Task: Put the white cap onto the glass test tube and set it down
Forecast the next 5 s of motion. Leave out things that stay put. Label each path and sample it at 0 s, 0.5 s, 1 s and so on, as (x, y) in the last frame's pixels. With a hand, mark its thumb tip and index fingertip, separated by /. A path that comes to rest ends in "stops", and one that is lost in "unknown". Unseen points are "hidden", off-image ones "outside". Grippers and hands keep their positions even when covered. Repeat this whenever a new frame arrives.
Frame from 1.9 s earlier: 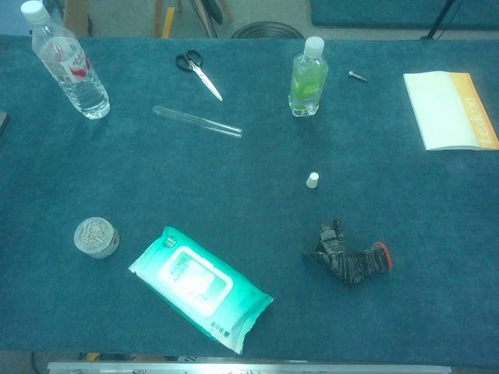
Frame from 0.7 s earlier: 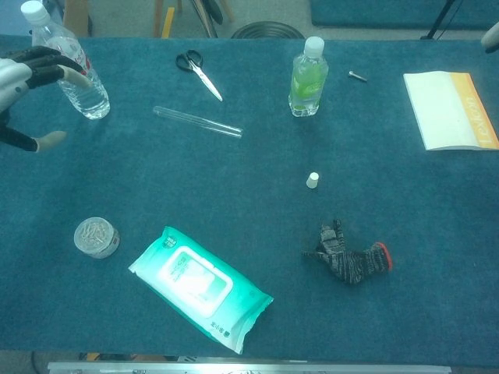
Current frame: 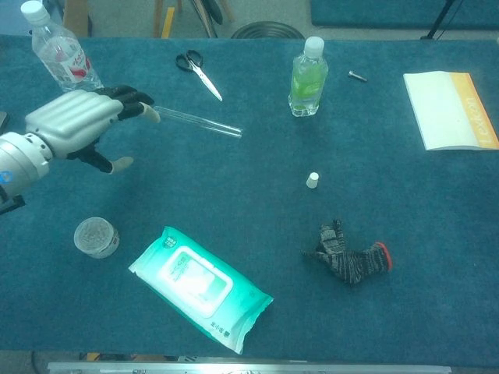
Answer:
glass test tube: (198, 122) (198, 122) (198, 122) (198, 122) (195, 129) (192, 136) (193, 141) (195, 146) (199, 149) (198, 149) (185, 138)
left robot hand: (132, 161)/(158, 121) (164, 151)/(188, 116) (179, 142)/(199, 112) (179, 138)/(196, 113) (177, 139)/(187, 122) (169, 141)/(178, 127) (171, 147)/(178, 133) (186, 153)/(193, 139) (199, 156)/(203, 144) (198, 155)/(201, 144) (185, 144)/(189, 132)

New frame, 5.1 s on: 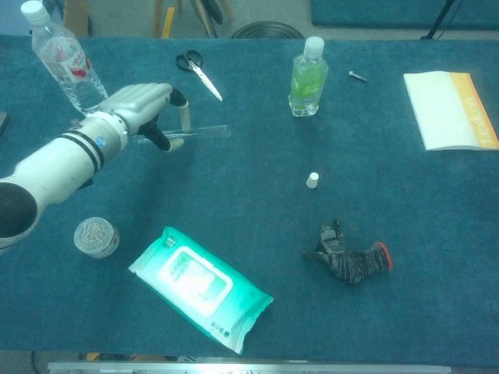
glass test tube: (182, 135) (130, 114) (90, 110) (60, 108) (48, 107) (43, 105) (41, 104) (42, 104) (42, 107) stops
white cap: (313, 181) (313, 181) (313, 181) (313, 181) (313, 181) (313, 181) (311, 180) (299, 175) (300, 175) (299, 175) (297, 172)
left robot hand: (182, 142)/(186, 129) (131, 122)/(134, 109) (92, 119)/(95, 104) (63, 117)/(69, 102) (55, 116)/(60, 100) (50, 115)/(55, 98) (48, 114)/(53, 97) (50, 114)/(55, 97) (49, 116)/(55, 99) stops
right robot hand: outside (497, 90)/(490, 62) (465, 104)/(441, 90) (389, 142)/(373, 139) (353, 180)/(344, 177) (336, 191)/(331, 186) (323, 189)/(318, 185) (311, 177)/(308, 173) (316, 179)/(312, 175) (313, 185)/(310, 180) (306, 177)/(304, 173)

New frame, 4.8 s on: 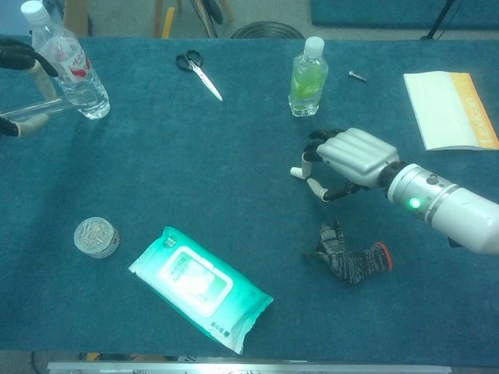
white cap: (299, 173) (296, 170) (293, 168) stops
right robot hand: (309, 180)/(306, 175) (302, 173)/(302, 169) (306, 166)/(299, 160) (308, 169)/(295, 155) (303, 176)/(290, 156) (297, 170)/(288, 159) (296, 170)/(287, 160) (296, 171)/(287, 160) (295, 171)/(287, 160) stops

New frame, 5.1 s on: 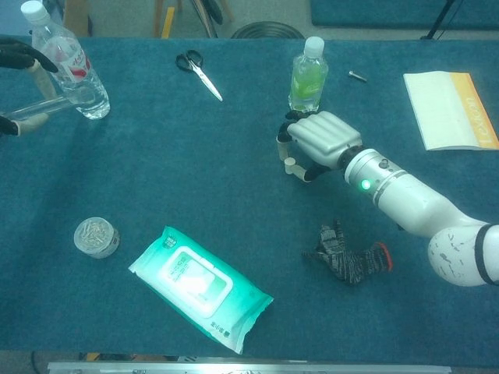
glass test tube: (41, 108) (45, 107) (77, 123) (107, 137) (134, 141) (150, 140) (157, 141) (163, 143) stops
white cap: (290, 165) (288, 147) (286, 106) (270, 72) (236, 66) (211, 76) (200, 86) (196, 93) (196, 97) (198, 99) (198, 101)
left robot hand: (47, 117)/(52, 99) (51, 116)/(55, 99) (75, 133)/(81, 117) (103, 146)/(109, 132) (131, 150)/(136, 137) (147, 150)/(151, 138) (154, 150)/(158, 138) (159, 152)/(164, 140) stops
right robot hand: (292, 168)/(285, 161) (292, 149)/(283, 140) (291, 107)/(280, 96) (276, 73)/(264, 61) (242, 67)/(229, 54) (217, 77)/(204, 63) (206, 87)/(193, 73) (202, 93)/(189, 80) (202, 97)/(190, 85) (204, 99)/(191, 87) (203, 102)/(190, 89)

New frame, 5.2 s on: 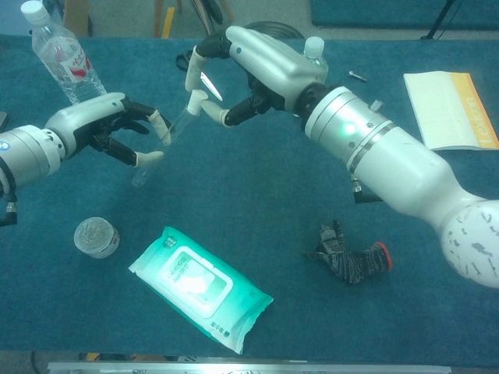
glass test tube: (165, 146) (168, 150) (166, 150) (165, 148) (161, 147) (163, 145) (141, 153) (127, 179) (125, 184) stops
white cap: (197, 102) (194, 106) (193, 109) (194, 108) (203, 119) (214, 148) (193, 160) (178, 186) (175, 192) stops
left robot hand: (163, 155)/(167, 144) (166, 157)/(170, 145) (165, 155)/(169, 144) (163, 154)/(167, 143) (161, 153)/(165, 142) (154, 150)/(158, 139) (136, 157)/(141, 147) (127, 182)/(139, 166) (109, 174)/(131, 130) (23, 133)/(40, 76) outside
right robot hand: (203, 103)/(189, 90) (200, 108)/(187, 94) (198, 110)/(186, 98) (200, 110)/(188, 98) (203, 101)/(181, 83) (207, 97)/(183, 74) (235, 82)/(210, 58) (282, 68)/(257, 45) (325, 81)/(297, 55) (411, 98)/(384, 65) outside

